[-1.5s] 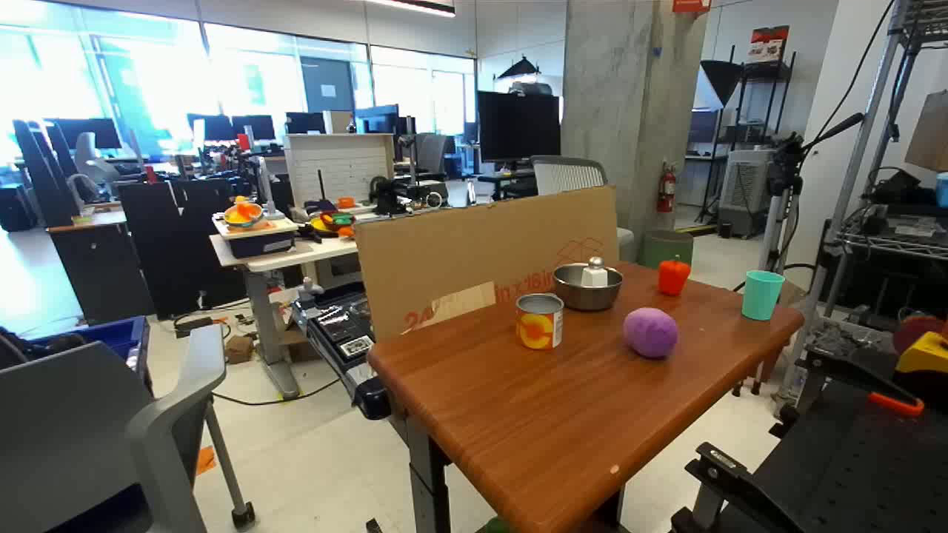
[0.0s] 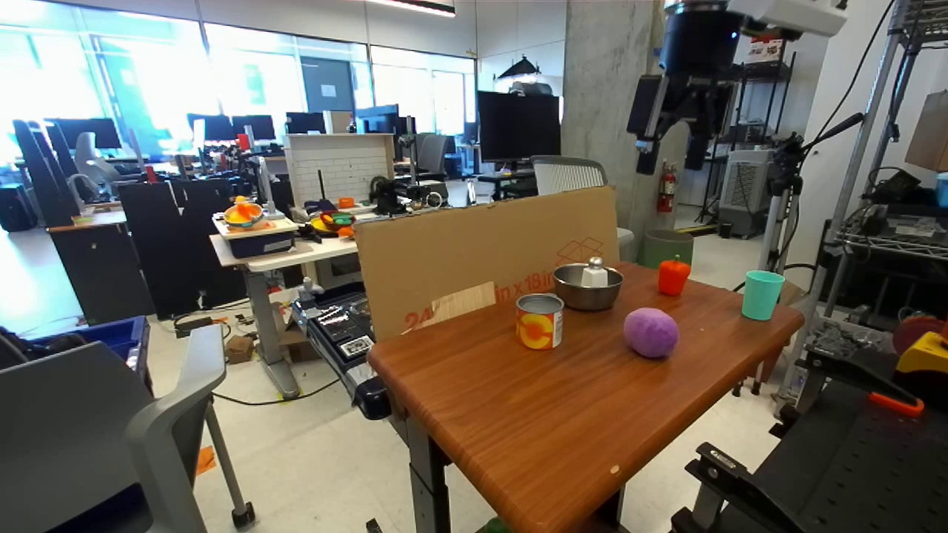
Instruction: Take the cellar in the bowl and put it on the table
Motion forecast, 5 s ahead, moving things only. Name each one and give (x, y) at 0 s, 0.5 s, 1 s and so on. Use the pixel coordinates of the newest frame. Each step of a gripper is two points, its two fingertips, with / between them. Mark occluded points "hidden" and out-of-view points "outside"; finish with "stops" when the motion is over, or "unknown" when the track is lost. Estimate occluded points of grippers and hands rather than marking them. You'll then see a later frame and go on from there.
white salt cellar: (594, 281) (594, 281) (594, 281) (594, 281) (594, 281) (581, 270) (558, 247) (533, 218) (550, 302) (575, 344) (600, 364)
gripper: (690, 170)/(646, 175) (658, 200)/(616, 209) (640, 224)/(599, 234) (630, 247)/(590, 258) (609, 263)/(580, 272) (593, 265)/(578, 269) (550, 204)/(533, 203) (542, 197)/(522, 195) (557, 284)/(537, 286) (581, 320)/(565, 328) (604, 339)/(591, 351)

